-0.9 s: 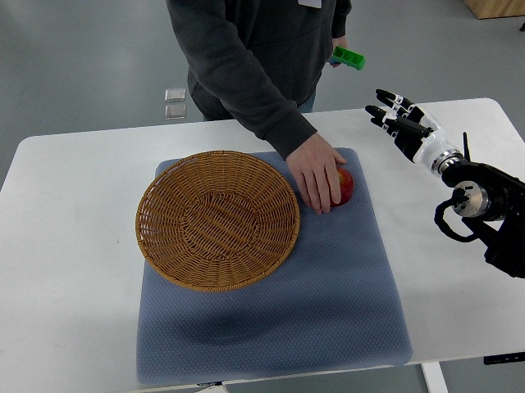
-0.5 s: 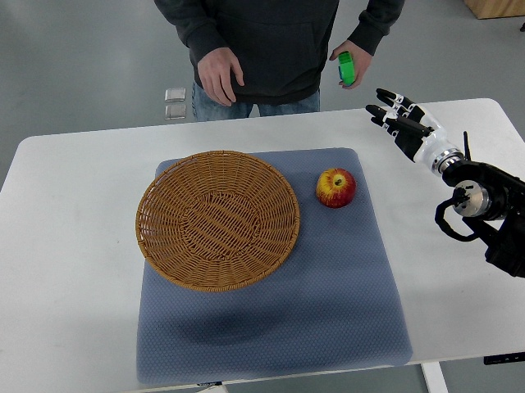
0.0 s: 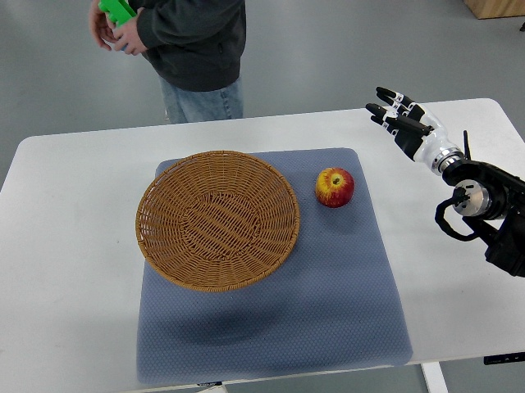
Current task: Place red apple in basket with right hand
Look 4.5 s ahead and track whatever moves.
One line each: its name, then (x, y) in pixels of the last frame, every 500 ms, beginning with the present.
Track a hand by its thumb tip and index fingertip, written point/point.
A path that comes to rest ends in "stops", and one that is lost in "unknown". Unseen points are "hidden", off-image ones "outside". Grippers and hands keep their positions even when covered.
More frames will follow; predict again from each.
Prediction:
red apple: (335, 188) (335, 188) (335, 188) (335, 188) (335, 188) (339, 186) (307, 150) (281, 164) (258, 190) (236, 217)
green toy block: (117, 9) (1, 9) hidden hidden hidden hidden hidden hidden hidden hidden
black and white robot hand: (372, 119)/(367, 106) (377, 121)/(371, 109) (385, 112)/(379, 102) (352, 156)/(340, 133) (334, 198)/(316, 168) (333, 205)/(318, 180) (299, 173)/(283, 145) (285, 158)/(270, 126) (277, 148)/(264, 113) (269, 139)/(259, 101)

